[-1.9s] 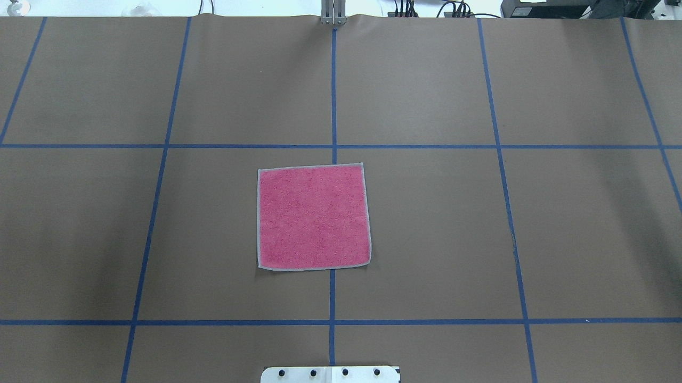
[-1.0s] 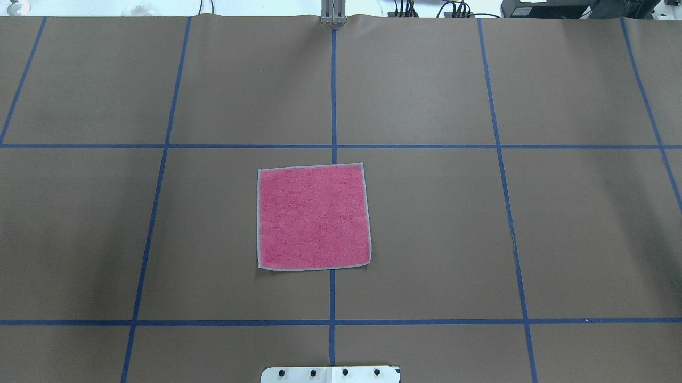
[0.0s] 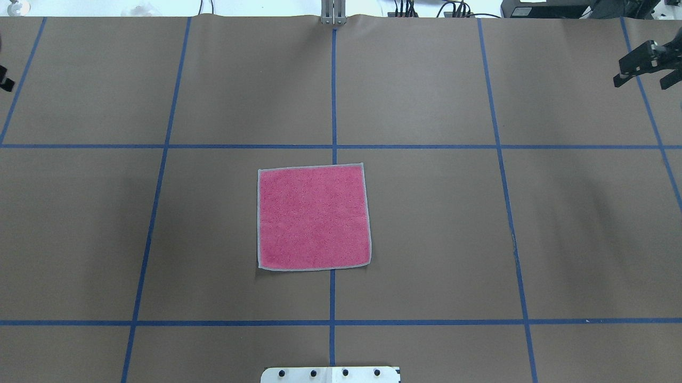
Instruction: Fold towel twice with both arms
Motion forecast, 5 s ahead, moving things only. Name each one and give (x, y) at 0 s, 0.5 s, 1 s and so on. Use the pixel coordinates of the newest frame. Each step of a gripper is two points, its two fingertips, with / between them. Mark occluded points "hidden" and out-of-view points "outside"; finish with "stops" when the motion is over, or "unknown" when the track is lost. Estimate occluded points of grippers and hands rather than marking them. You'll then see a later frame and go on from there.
robot's left gripper: outside/(9, 90) (93, 114)/(132, 108) (178, 160)/(210, 139) (229, 212)/(260, 189) (248, 247)/(279, 227) (251, 264)/(283, 245) (251, 267)/(280, 250) (259, 268)/(279, 257) (263, 274)/(281, 264) (266, 273)/(277, 267) (273, 270)/(273, 270)
robot's right gripper: (618, 85)/(662, 87) (537, 98)/(577, 102) (471, 114)/(506, 131) (411, 170)/(446, 186) (383, 209)/(419, 223) (372, 231)/(408, 243) stops

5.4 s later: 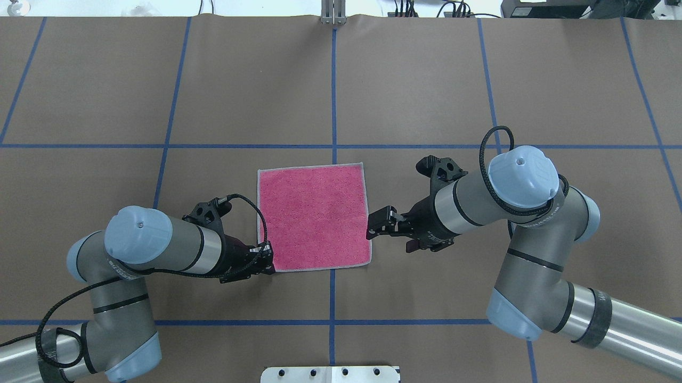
robot's right gripper: (368, 235)/(405, 247) (359, 235)/(396, 246) (352, 241)/(386, 251) (353, 243)/(381, 251) (352, 247)/(376, 253) (352, 249)/(375, 255) (353, 251)/(374, 257) (355, 252)/(373, 257) (359, 254)/(366, 256) stops

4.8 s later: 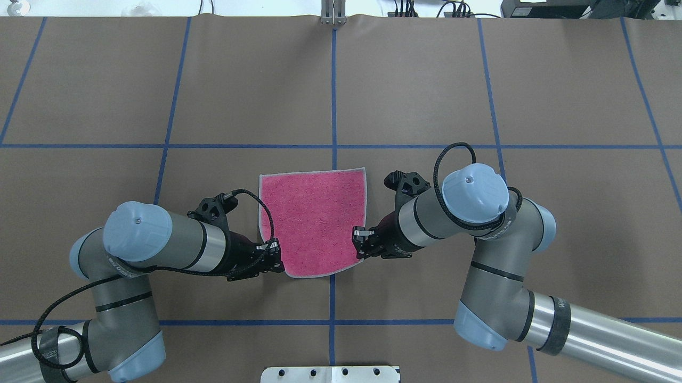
pink and grey towel: (314, 222) (316, 222) (316, 212) (315, 205) (315, 202) (315, 199) (316, 197) (318, 196) stops
robot's left gripper: (282, 268)/(282, 268) (284, 265)/(284, 265) (276, 224)/(276, 224) (278, 206)/(278, 206) (272, 200)/(272, 200) (273, 197)/(273, 197) (275, 193)/(275, 193) (272, 189)/(272, 189) (273, 190)/(273, 190) (263, 195)/(282, 181) (252, 184)/(281, 161)
robot's right gripper: (359, 255)/(359, 255) (362, 254)/(363, 254) (365, 224)/(365, 224) (357, 203)/(357, 203) (362, 187)/(362, 187) (359, 179)/(359, 179) (361, 176)/(361, 176) (363, 173)/(364, 173) (363, 172)/(365, 173) (355, 161)/(376, 171) (352, 154)/(385, 169)

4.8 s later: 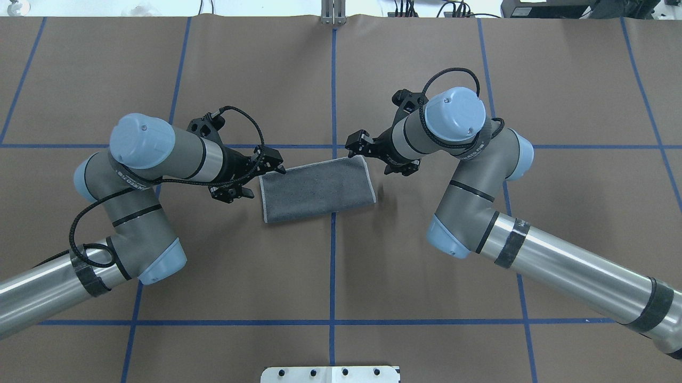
pink and grey towel: (318, 190) (318, 190) (318, 190) (318, 190) (318, 190) (330, 187) (345, 181) (350, 190) (345, 225) (330, 237) (319, 240)
robot's left gripper: (255, 193)/(283, 171) (246, 172)/(275, 148) (243, 167)/(271, 142) (242, 166)/(270, 142) (241, 166)/(269, 142) (240, 166)/(268, 142) (240, 166)/(268, 142) (239, 165)/(267, 141) (237, 163)/(265, 139) stops
robot's right gripper: (352, 155)/(383, 170) (353, 157)/(385, 174) (354, 175)/(387, 191) (353, 189)/(383, 202) (364, 197)/(369, 199) (377, 188)/(378, 188) (396, 173)/(397, 173) (398, 192)/(399, 192) (368, 245)/(369, 245) (326, 253)/(327, 253) (302, 241)/(303, 241)

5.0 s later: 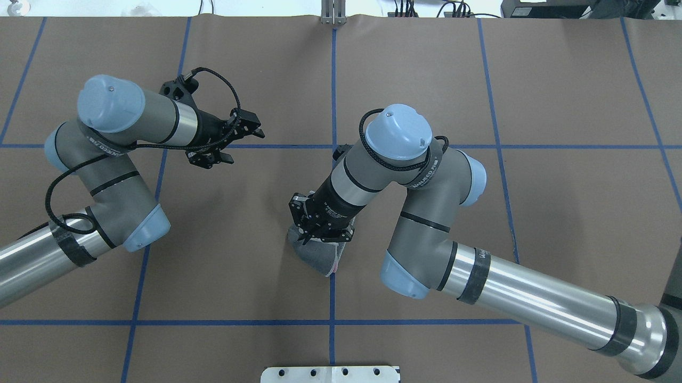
pink and grey towel: (319, 240) (314, 248) stops
robot's left gripper: (234, 159)/(262, 136) (233, 160)/(261, 136) (232, 163)/(261, 140) (218, 178)/(248, 156) (228, 203)/(256, 176) (239, 268)/(270, 245) (251, 293)/(280, 275) (258, 299)/(281, 285) (261, 303)/(282, 291) (268, 302)/(279, 295) (284, 298)/(284, 297)
robot's right gripper: (302, 240)/(302, 241) (286, 235)/(300, 242) (280, 214)/(316, 236) (342, 165)/(376, 186) (395, 129)/(429, 147) (399, 124)/(433, 140) stops

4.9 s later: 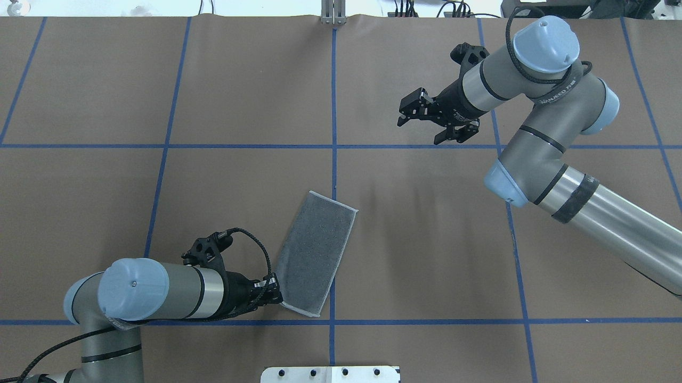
pink and grey towel: (313, 254) (318, 248) (320, 240) (319, 230) (319, 225) (319, 220) (322, 214) (324, 213) (326, 209) (326, 204) (327, 199)
robot's left gripper: (281, 298)/(281, 298) (303, 294)/(304, 294) (315, 254)/(316, 254) (307, 223)/(307, 223) (317, 218)/(318, 218) (314, 204)/(314, 204) (325, 193)/(325, 193) (332, 189)/(332, 189) (331, 187)/(331, 187) (336, 178)/(336, 177) (332, 170)/(332, 170)

